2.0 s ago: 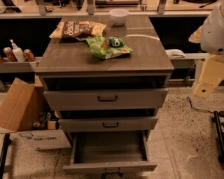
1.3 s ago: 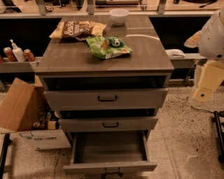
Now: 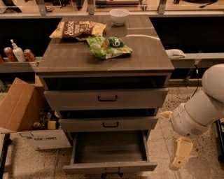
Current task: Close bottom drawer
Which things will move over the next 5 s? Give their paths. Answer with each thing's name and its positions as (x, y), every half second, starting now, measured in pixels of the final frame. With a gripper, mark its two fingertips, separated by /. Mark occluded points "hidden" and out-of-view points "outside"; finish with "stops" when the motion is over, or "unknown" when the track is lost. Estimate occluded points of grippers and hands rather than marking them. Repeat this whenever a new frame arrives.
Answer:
robot gripper with yellow fingers: (159, 115)/(174, 168) (156, 117)/(172, 168) (147, 122)/(163, 169) (139, 127)/(154, 171) (135, 131)/(148, 175) (133, 133)/(146, 174) (131, 136)/(142, 174) (130, 141)/(141, 177) (129, 146)/(139, 178) (131, 160)/(138, 178) (134, 170)/(138, 178)

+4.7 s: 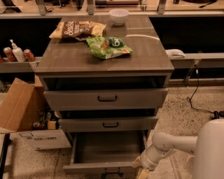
grey drawer with black handle: (110, 152) (110, 152) (110, 152) (110, 151) (110, 150) (110, 147) (110, 144) (110, 141) (110, 139) (109, 138) (109, 136)
robot gripper with yellow fingers: (133, 166)/(138, 178) (135, 173)/(138, 178) (136, 175)/(138, 178) (135, 173)/(137, 178) (134, 171)/(136, 177) (134, 164)/(135, 169) (134, 159)/(135, 165) (133, 155)/(134, 161) (133, 151)/(133, 156) (132, 147)/(133, 152) (131, 144)/(132, 149)

